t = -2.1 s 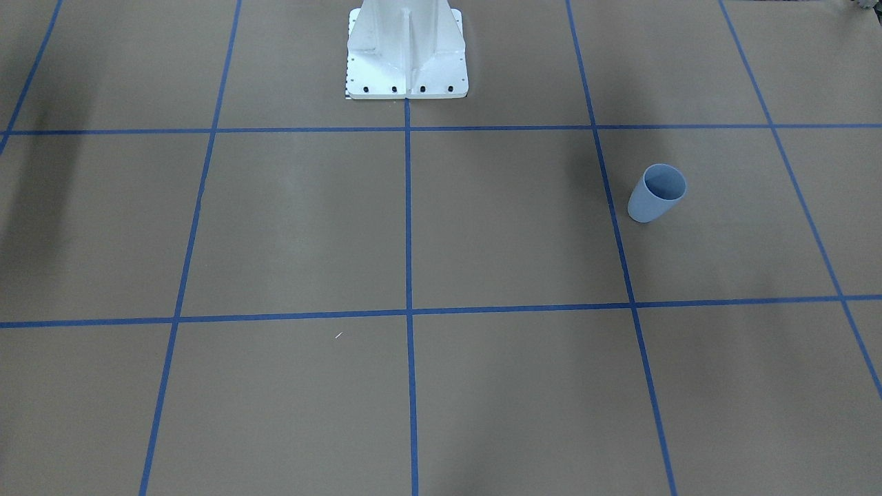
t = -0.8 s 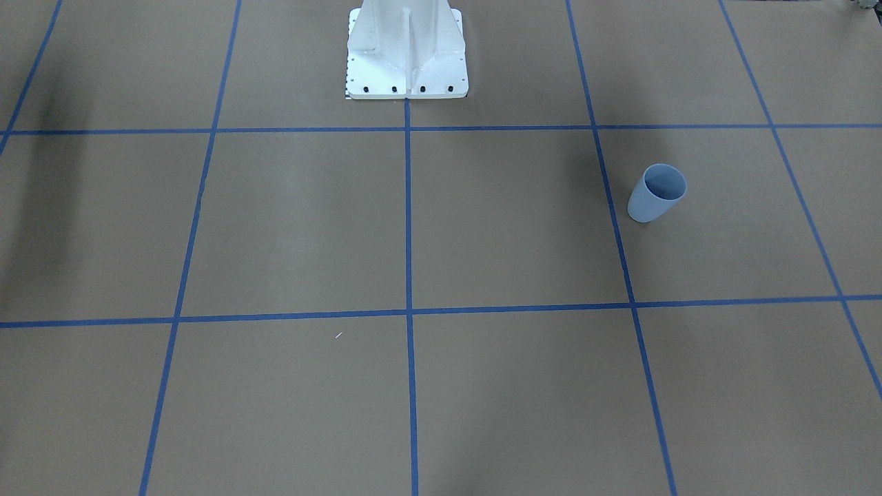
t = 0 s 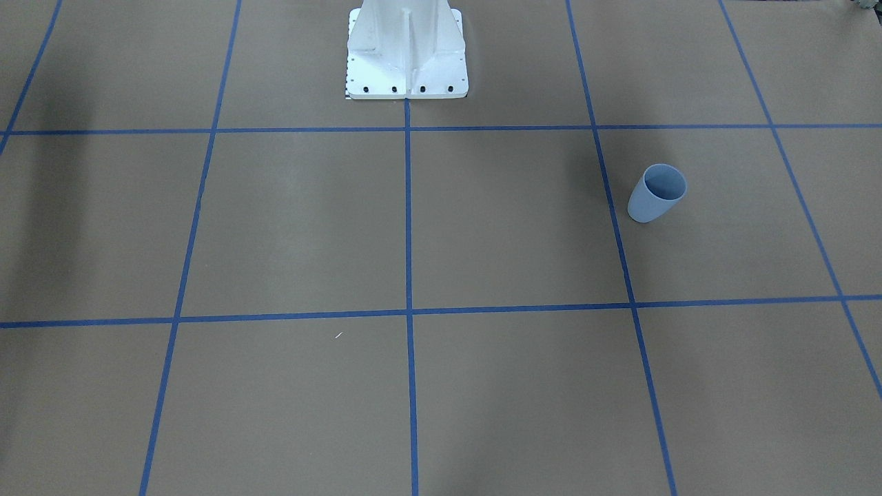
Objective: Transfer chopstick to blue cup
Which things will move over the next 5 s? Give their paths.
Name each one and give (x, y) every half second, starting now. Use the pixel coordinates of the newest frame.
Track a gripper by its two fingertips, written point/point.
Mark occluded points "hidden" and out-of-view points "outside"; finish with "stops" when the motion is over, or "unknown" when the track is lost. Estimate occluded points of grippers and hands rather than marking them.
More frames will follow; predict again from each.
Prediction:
blue cup: (657, 193) (657, 193) (657, 193) (655, 194) (654, 194) (622, 192) (569, 192) (495, 197) (421, 202) (410, 203) (411, 203)
right gripper: outside outside (708, 191)/(756, 203) (688, 192)/(719, 203) (669, 194)/(681, 204) (634, 191)/(643, 200) (583, 190)/(592, 199) (509, 196)/(519, 203) (435, 203)/(446, 207) (415, 205)/(435, 207) (413, 201)/(452, 205)

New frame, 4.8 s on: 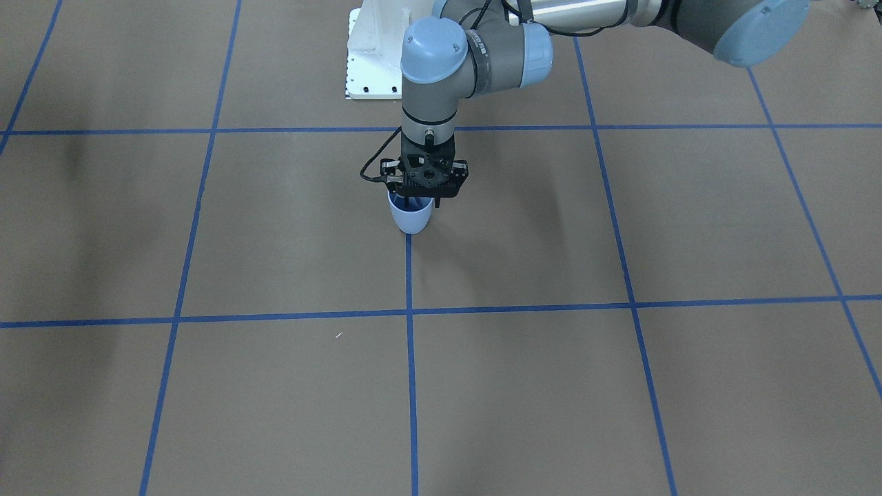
right gripper: (411, 205)/(437, 207) (417, 196)/(473, 202) (614, 210)/(683, 228) outside outside outside outside outside outside outside outside

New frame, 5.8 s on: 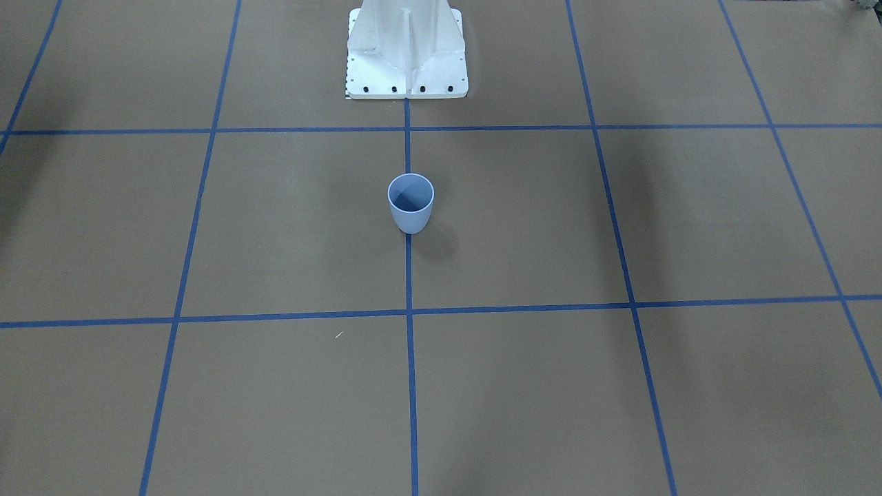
pink chopstick: hidden hidden hidden (279, 185) (366, 186) (393, 189) (393, 196) (391, 203) stops
left gripper: outside outside outside (229, 188)/(239, 187) (327, 181)/(336, 184) (360, 180)/(368, 184) (353, 175)/(387, 189) (329, 175)/(387, 199) (256, 202)/(324, 226) outside outside

